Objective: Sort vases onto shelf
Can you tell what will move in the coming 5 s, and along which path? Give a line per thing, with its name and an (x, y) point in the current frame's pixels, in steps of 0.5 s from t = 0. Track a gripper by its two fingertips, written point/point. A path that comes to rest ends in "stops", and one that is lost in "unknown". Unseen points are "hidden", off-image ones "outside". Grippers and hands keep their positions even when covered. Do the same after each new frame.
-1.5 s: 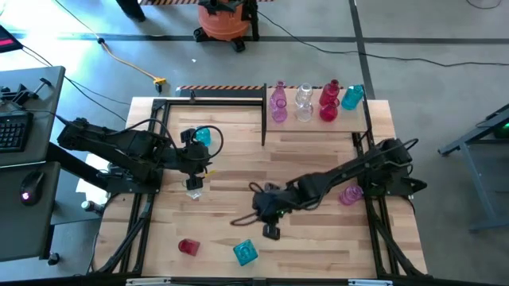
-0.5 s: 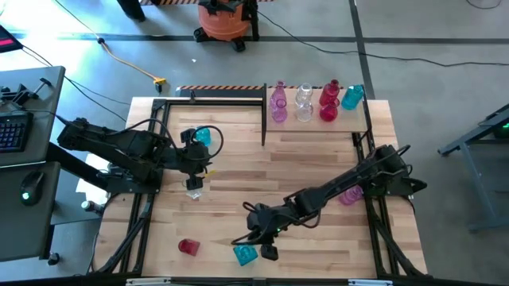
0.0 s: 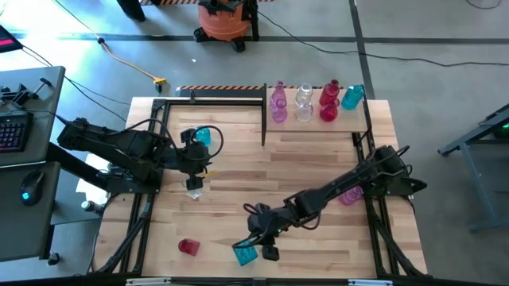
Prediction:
teal square glass vase: (246, 253) (246, 253) (246, 253) (245, 250) (243, 244) (241, 243) (238, 248) (235, 253) (237, 249) stops
robot's right gripper: (250, 245)/(249, 240) (247, 249)/(246, 241) (246, 253)/(246, 245) (244, 246)/(245, 238) (244, 238)/(244, 233) (244, 236)/(244, 233) (241, 239)/(242, 236) (241, 241)/(241, 238) (242, 225)/(242, 222) (247, 191)/(247, 188) (253, 183)/(253, 180)

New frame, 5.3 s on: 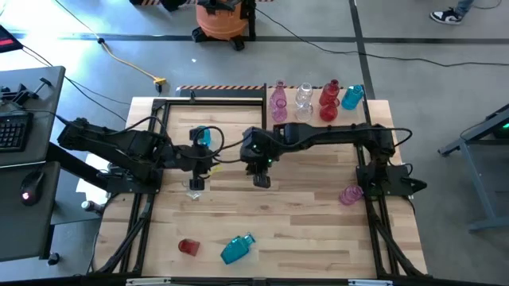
robot's left gripper: (220, 156)/(220, 162) (218, 157)/(218, 162) (213, 156)/(213, 162) (214, 145)/(214, 150) (214, 143)/(215, 148) (214, 153)/(215, 158) (213, 155)/(214, 160) (211, 159)/(212, 164) stops
robot's right gripper: (247, 175)/(247, 172) (256, 169)/(256, 166) (261, 177)/(260, 174) (258, 181)/(257, 177) (255, 188)/(257, 182) (245, 212)/(248, 206) (245, 233)/(247, 230) (249, 237)/(252, 235) (253, 235)/(256, 232) stops

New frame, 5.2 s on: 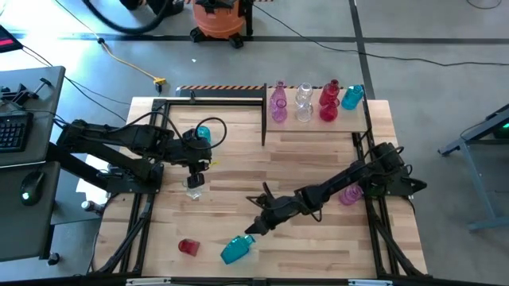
teal square glass vase: (237, 249) (237, 249) (237, 249) (237, 249) (237, 249) (237, 249) (235, 249) (236, 250) (241, 246) (253, 234) (265, 223)
robot's right gripper: (244, 232)/(248, 230) (232, 227)/(235, 224) (228, 232)/(231, 228) (244, 239)/(248, 234) (248, 242)/(252, 237) (246, 243)/(250, 238) (244, 244)/(247, 239) (246, 242)/(246, 242) (248, 242)/(248, 242) (257, 235)/(257, 235) (273, 216)/(273, 216)

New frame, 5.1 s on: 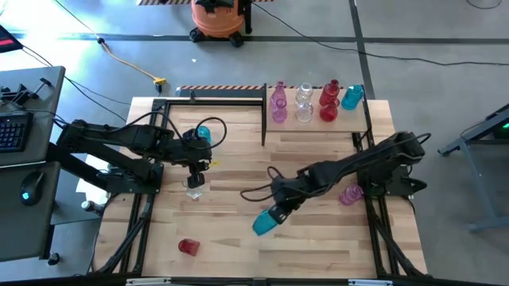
teal square glass vase: (267, 221) (289, 202) (309, 185) (319, 174) (329, 162) (330, 151) (329, 142) (331, 138) (337, 132) (342, 127) (347, 126)
robot's right gripper: (277, 212)/(277, 212) (301, 193)/(301, 193) (320, 176)/(320, 176) (334, 162)/(334, 162) (339, 153)/(339, 153) (340, 144)/(340, 144) (339, 134)/(339, 134) (340, 132)/(340, 132) (349, 125)/(349, 125) (353, 122)/(353, 122) (359, 122)/(359, 122)

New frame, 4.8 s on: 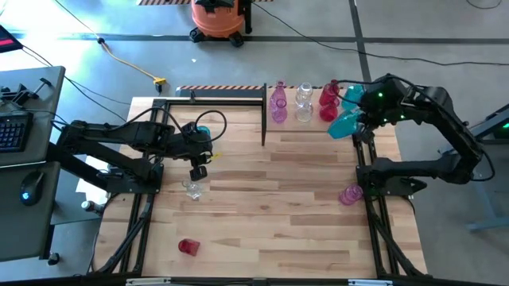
teal square glass vase: (345, 124) (351, 131) (355, 129) (359, 123) (357, 118) (355, 113) (354, 110) stops
robot's right gripper: (357, 119)/(358, 119) (363, 131)/(363, 131) (369, 124)/(369, 124) (368, 118)/(368, 118) (364, 112)/(364, 112) (361, 110)/(361, 110) (361, 107)/(361, 107) (360, 107)/(360, 107) (359, 108)/(360, 107) (358, 111)/(359, 107) (359, 106)/(359, 101)

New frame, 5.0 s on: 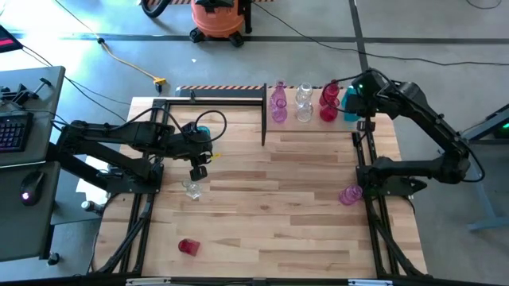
robot's right gripper: (359, 106)/(359, 101) (362, 105)/(362, 101) (366, 104)/(367, 100) (367, 109)/(369, 105) (353, 127)/(355, 123) (346, 140)/(347, 137) (351, 157)/(355, 156) (356, 177)/(360, 176) (360, 187)/(364, 185) (358, 190)/(361, 188) (355, 195)/(357, 194)

